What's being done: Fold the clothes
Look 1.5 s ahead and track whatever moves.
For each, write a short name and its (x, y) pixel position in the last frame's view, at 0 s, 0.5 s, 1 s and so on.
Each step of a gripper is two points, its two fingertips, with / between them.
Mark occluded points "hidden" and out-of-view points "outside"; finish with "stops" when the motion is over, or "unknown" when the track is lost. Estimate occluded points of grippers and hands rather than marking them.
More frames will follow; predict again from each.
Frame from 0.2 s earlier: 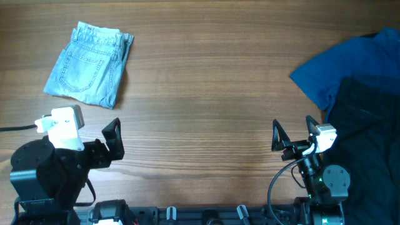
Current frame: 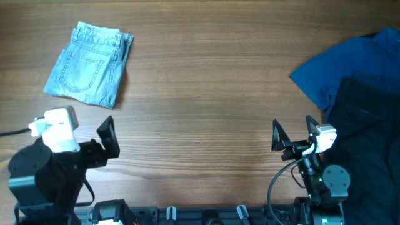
robot's left gripper: (70, 123)/(111, 118) (93, 123)/(128, 122) (105, 122)/(137, 123) (105, 122)/(137, 123)

